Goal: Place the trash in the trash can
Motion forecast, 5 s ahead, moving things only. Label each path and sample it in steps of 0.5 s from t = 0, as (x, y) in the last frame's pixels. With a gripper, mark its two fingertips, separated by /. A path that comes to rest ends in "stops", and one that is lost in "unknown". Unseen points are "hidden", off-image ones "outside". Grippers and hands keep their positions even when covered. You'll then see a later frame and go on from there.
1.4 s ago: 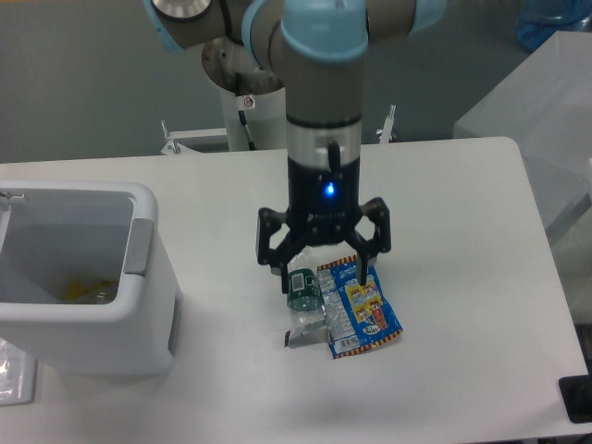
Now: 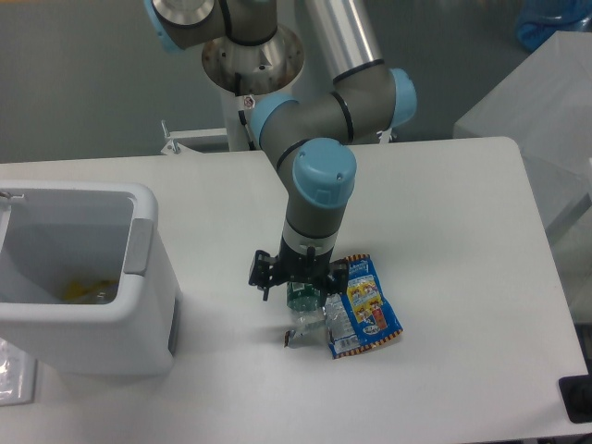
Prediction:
gripper: (320, 302)/(268, 297) (325, 306)/(275, 301) (326, 310)/(277, 306) (331, 310)/(283, 308) (327, 316)/(281, 314) (324, 315)/(285, 313) stops

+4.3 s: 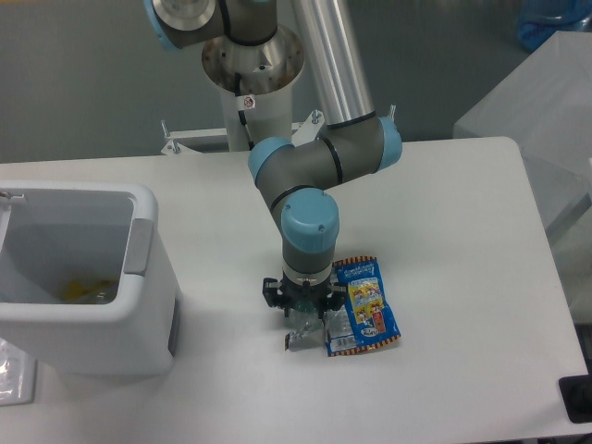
clear plastic bottle with green label: (303, 281) (303, 282) (303, 282) (303, 282) (303, 283) (303, 291) (298, 304) (240, 268) (70, 253) (23, 252) (49, 268)
gripper: (320, 315)/(289, 313) (321, 314)/(289, 312) (320, 313)/(290, 311) (320, 313)/(289, 311) (320, 311)/(289, 309) (323, 314)/(289, 311) (315, 343)/(270, 341) (275, 298)/(217, 291) (72, 284)/(13, 263) (12, 287)/outside (25, 278)/outside

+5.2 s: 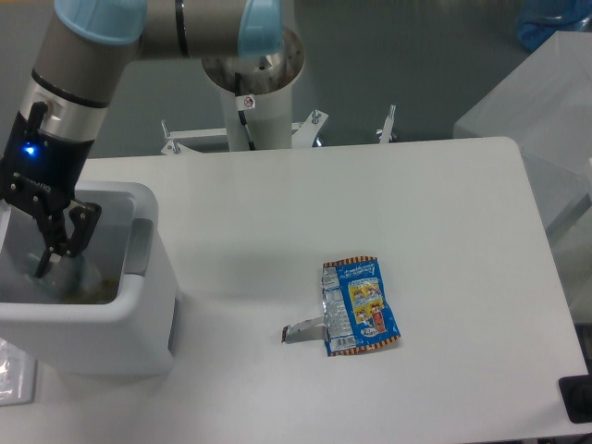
clear plastic bottle with green label: (67, 276) (79, 293) stops
gripper: (37, 272)/outside (80, 268)/(2, 234) (277, 283)/(203, 275) (351, 299)/(284, 294) (373, 326)/(315, 310) (369, 329)/(317, 313) (349, 334)/(299, 320) (344, 330)/(296, 316) (343, 331)/(296, 317) (342, 337)/(296, 324) (331, 336)/(306, 329)

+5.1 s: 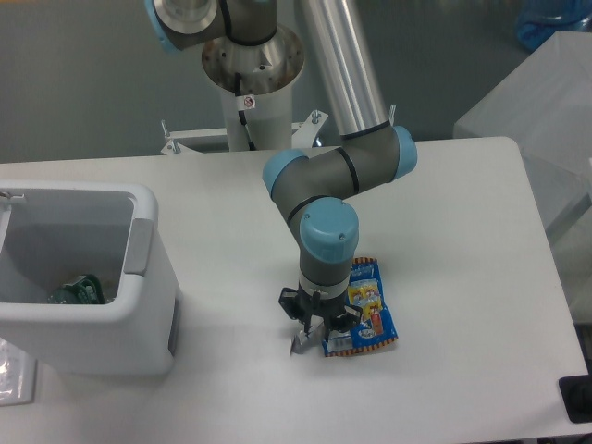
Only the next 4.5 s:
blue snack wrapper: (355, 309) (352, 311) (348, 330) (308, 376) (291, 345) (159, 260) (40, 212) (31, 207) (48, 236) (68, 266)
gripper: (330, 335)/(308, 329) (319, 332)/(316, 331) (321, 341)/(319, 340) (309, 362)/(306, 361) (276, 314)/(272, 314) (119, 178)/(114, 176) outside outside (8, 209)/(3, 207) (37, 232)/outside

